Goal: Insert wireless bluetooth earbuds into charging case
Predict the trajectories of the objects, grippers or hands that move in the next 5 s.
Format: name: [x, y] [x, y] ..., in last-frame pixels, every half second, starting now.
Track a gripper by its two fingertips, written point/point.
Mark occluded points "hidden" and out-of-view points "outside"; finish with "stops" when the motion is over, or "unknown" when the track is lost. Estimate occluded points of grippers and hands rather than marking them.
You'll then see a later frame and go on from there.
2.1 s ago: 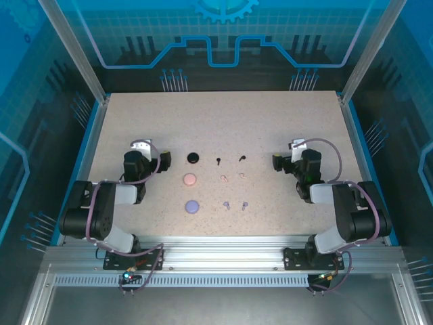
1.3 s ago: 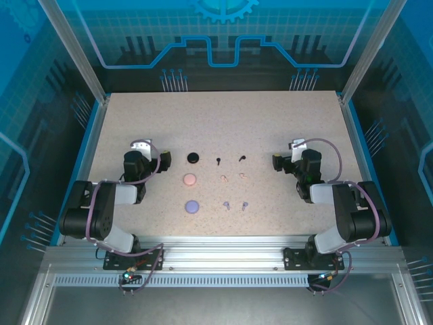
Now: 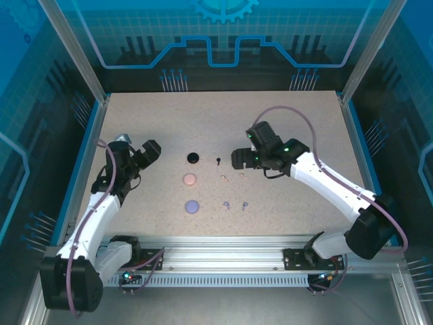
purple charging case: [192, 207] [192, 207] [192, 207] [192, 207] [192, 207] [190, 207] [194, 199] [210, 175] [222, 158] [216, 158] [212, 160]
robot's left gripper: [136, 158]/[154, 146] [132, 152]/[149, 137] [116, 155]/[130, 137] [119, 158]/[132, 139] [120, 159]/[132, 139] [124, 157]/[135, 138] [132, 153]/[141, 135] [148, 158]/[158, 144] [174, 171]/[185, 163] [190, 172]/[203, 166] [202, 163]/[210, 159]
robot's right gripper: [238, 155]/[260, 155] [190, 192]/[212, 188] [181, 201]/[202, 198] [183, 205]/[202, 203] [182, 205]/[199, 204] [182, 205]/[195, 204] [186, 204]/[198, 204] [207, 162]/[217, 165] [219, 154]/[227, 161] [213, 150]/[219, 159] [208, 152]/[214, 162]

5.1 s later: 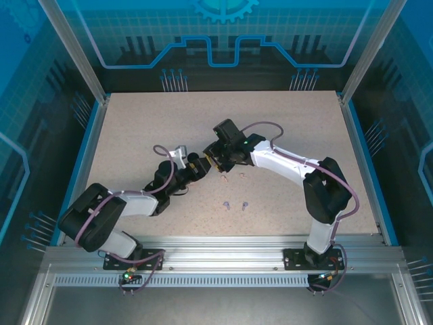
robot's left gripper: [203, 162]/[211, 159] [206, 161]/[212, 159] [209, 159]/[211, 158] [208, 160]/[211, 160] [213, 154]/[215, 154] [218, 159]/[219, 160] [218, 161]/[219, 162] [217, 162]/[219, 162] [217, 163]/[219, 163] [215, 160]/[217, 160] [214, 158]/[216, 159]
robot's right gripper: [208, 152]/[214, 161] [206, 152]/[213, 161] [206, 151]/[213, 161] [206, 144]/[218, 161] [239, 146]/[255, 154] [233, 161]/[248, 160] [222, 157]/[236, 155] [224, 155]/[238, 154] [230, 153]/[244, 153] [227, 146]/[240, 160] [213, 145]/[222, 160]

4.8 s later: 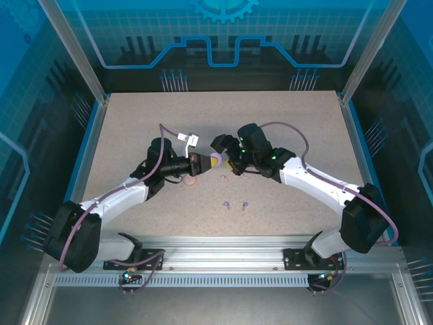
robot's right gripper: [215, 142]/[225, 159] [210, 146]/[216, 158] [209, 147]/[214, 156] [209, 146]/[213, 156] [208, 146]/[212, 156] [207, 146]/[211, 156] [229, 128]/[239, 146] [234, 152]/[249, 152] [222, 159]/[236, 158] [223, 155]/[235, 154] [226, 155]/[237, 155]

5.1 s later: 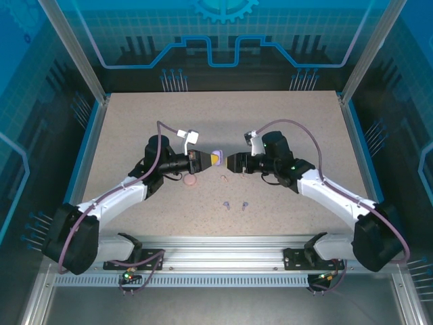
purple charging case: [216, 157] [216, 156] [216, 156] [216, 155] [216, 155] [216, 154] [220, 153] [224, 152] [226, 150] stops
robot's left gripper: [216, 156]/[217, 157] [216, 156]/[217, 157] [216, 155]/[217, 156] [216, 155]/[217, 156] [216, 155]/[217, 156] [215, 154]/[217, 154] [207, 143]/[218, 150] [218, 148]/[224, 152] [222, 152]/[226, 154] stops
robot's right gripper: [227, 157]/[238, 157] [224, 158]/[231, 158] [223, 157]/[228, 157] [225, 156]/[230, 155] [220, 155]/[225, 155] [220, 153]/[221, 153] [235, 140]/[235, 140] [236, 145]/[236, 145] [232, 144]/[232, 144] [228, 145]/[228, 144] [228, 145]/[228, 145]

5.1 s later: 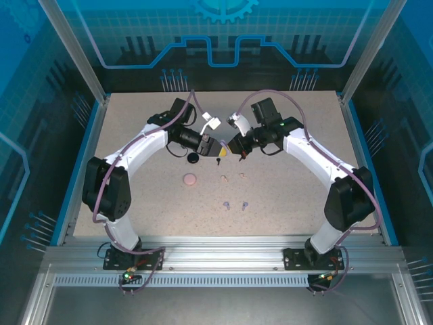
purple charging case: [224, 148] [223, 147] [216, 147] [200, 142] [181, 131] [179, 130] [179, 130] [179, 130] [179, 129] [193, 135] [206, 139]
purple earbud: [227, 205] [227, 205] [227, 205] [227, 205] [227, 205] [227, 205] [227, 205] [227, 205] [227, 205] hidden [226, 126]
robot's left gripper: [224, 154]/[226, 155] [223, 153]/[225, 153] [217, 154]/[219, 155] [197, 149]/[200, 151] [182, 134]/[185, 136] [181, 133]/[184, 135] [180, 133]/[184, 135] [180, 133]/[183, 134] [180, 133]/[183, 134] [192, 138]/[196, 141] [209, 143]/[212, 147]
robot's right gripper: [228, 145]/[228, 145] [228, 144]/[228, 144] [236, 135]/[245, 131] [235, 160]/[247, 160] [224, 193]/[235, 190] [221, 201]/[230, 197] [222, 203]/[229, 199] [223, 202]/[229, 200] [224, 201]/[227, 200] [226, 172]/[228, 172] [236, 121]/[238, 120]

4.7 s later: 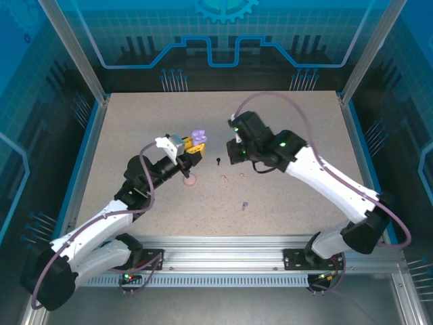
purple charging case: [199, 137] [211, 141] [215, 134] [215, 134] [216, 133] [216, 132] [216, 130] [213, 131] [209, 133] stops
purple earbud: hidden [226, 126] [216, 129] [215, 131] [215, 131] [214, 132] [214, 131] [211, 131] [207, 134] stops
robot's left gripper: [199, 139]/[203, 143] [212, 142]/[215, 146] [217, 134]/[221, 139] [218, 133]/[221, 138] [218, 133]/[221, 138] [218, 132]/[221, 136] [217, 132]/[221, 136] [214, 132]/[218, 136] [209, 134]/[213, 138] stops
robot's right gripper: [232, 145]/[234, 144] [231, 118]/[232, 117] [221, 119]/[222, 118] [219, 121]/[221, 120] [219, 123]/[220, 122] [217, 126]/[218, 125] [217, 128]/[233, 119] [251, 146]/[268, 148] [255, 195]/[267, 199] [242, 193]/[252, 198] [241, 198]/[249, 202]

